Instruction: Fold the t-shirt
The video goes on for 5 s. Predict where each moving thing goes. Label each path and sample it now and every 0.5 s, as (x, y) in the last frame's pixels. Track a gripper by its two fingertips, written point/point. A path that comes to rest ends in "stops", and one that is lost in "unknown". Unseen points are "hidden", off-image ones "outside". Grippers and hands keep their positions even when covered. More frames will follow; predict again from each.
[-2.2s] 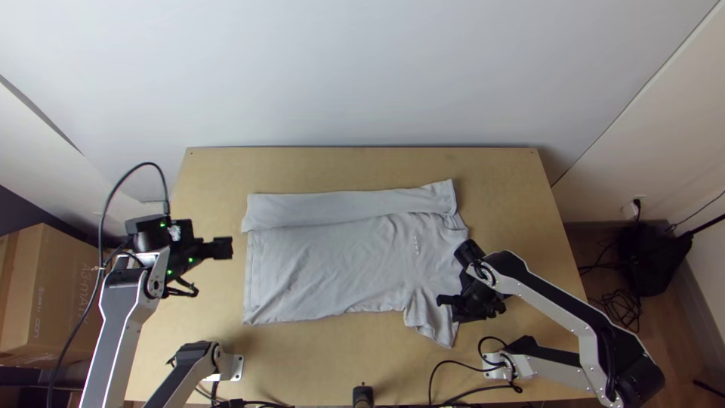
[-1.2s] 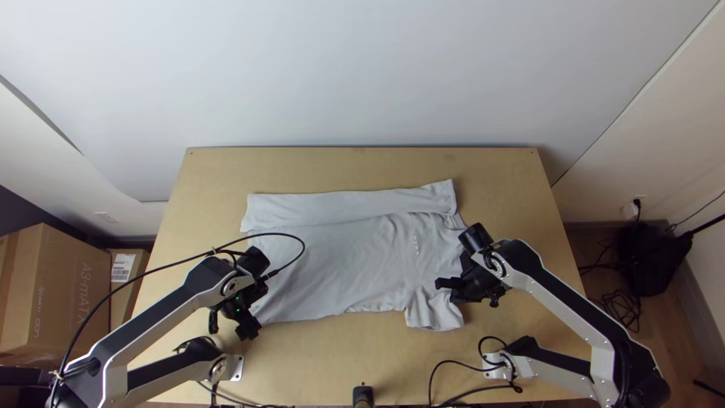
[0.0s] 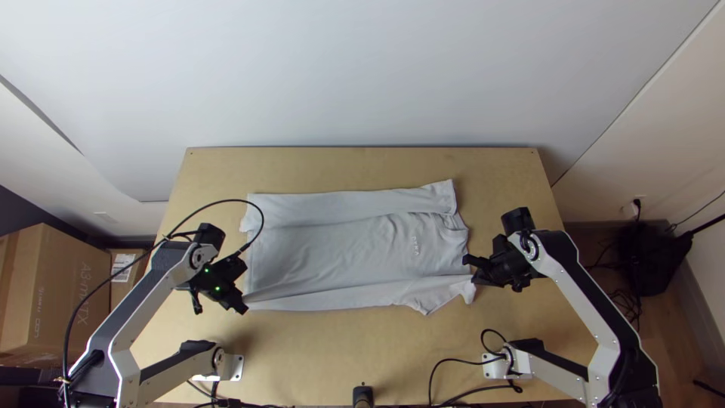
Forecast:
light grey t-shirt: (357, 249) (358, 240) (357, 226) (355, 219) (355, 218) (355, 218) (355, 218) (355, 218) (353, 218) (342, 221) (320, 219)
robot's left gripper: (232, 297)/(252, 315) (243, 258)/(266, 271) (245, 234)/(245, 234) (246, 208)/(246, 208) (240, 203)/(262, 208) (220, 199)/(237, 195) (238, 218)/(249, 211) (248, 216)/(261, 210) (265, 223)/(281, 222) (234, 231)/(252, 228) (168, 228)/(194, 227)
robot's right gripper: (457, 274)/(486, 285) (450, 245)/(480, 253) (448, 211)/(477, 219) (443, 188)/(472, 196) (440, 161)/(468, 169) (468, 142)/(492, 158) (455, 139)/(471, 160) (456, 129)/(472, 149) (456, 126)/(472, 147) (455, 134)/(471, 154) (464, 142)/(481, 160)

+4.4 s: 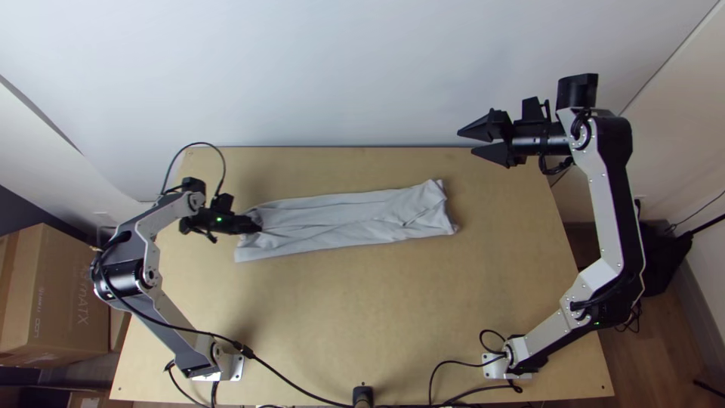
light grey t-shirt: (347, 221) (325, 219) (303, 218) (291, 217) (316, 218) (322, 220) (322, 222) (322, 222) (322, 222) (322, 222) (355, 205)
robot's left gripper: (250, 231)/(267, 228) (173, 229)/(197, 227) (164, 194)/(196, 207) (219, 167)/(247, 191) (288, 172)/(309, 200) (329, 194)/(344, 221) (359, 173)/(384, 195) (277, 130)/(319, 143) (191, 136)/(236, 136) (171, 137)/(215, 132) (166, 136)/(211, 132)
robot's right gripper: (455, 130)/(471, 150) (462, 140)/(479, 159) (483, 150)/(502, 168) (504, 163)/(522, 181) (515, 182)/(534, 199) (517, 196)/(539, 209) (478, 223)/(498, 233) (409, 217)/(429, 225) (365, 202)/(386, 206) (349, 204)/(369, 208) (376, 188)/(395, 196)

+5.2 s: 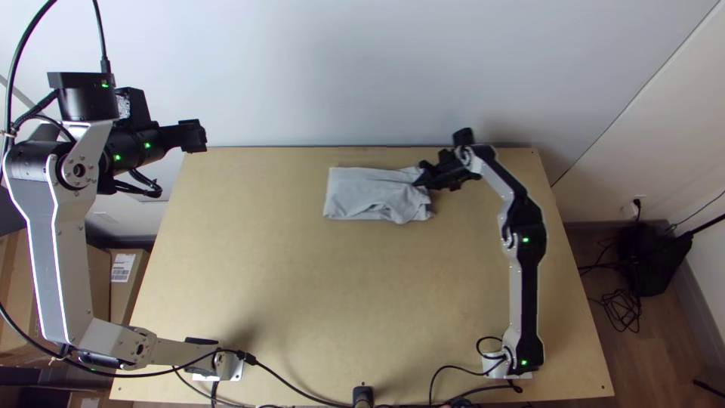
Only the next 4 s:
light grey t-shirt: (377, 194) (456, 191) (497, 191) (503, 193) stops
robot's left gripper: (165, 136)/(210, 132) (162, 135)/(206, 130) (172, 130)/(215, 126) (150, 110)/(194, 103) (47, 123)/(108, 115) (85, 240)/(142, 235) (163, 247)/(205, 243) (189, 251)/(226, 249) (190, 251)/(226, 250)
robot's right gripper: (407, 178)/(424, 189) (495, 180)/(509, 195) (550, 189)/(567, 203) (608, 97)/(651, 101) (646, 81)/(721, 78) (575, 223)/(642, 214) (527, 235)/(572, 233) (499, 244)/(532, 245) (498, 248)/(529, 252)

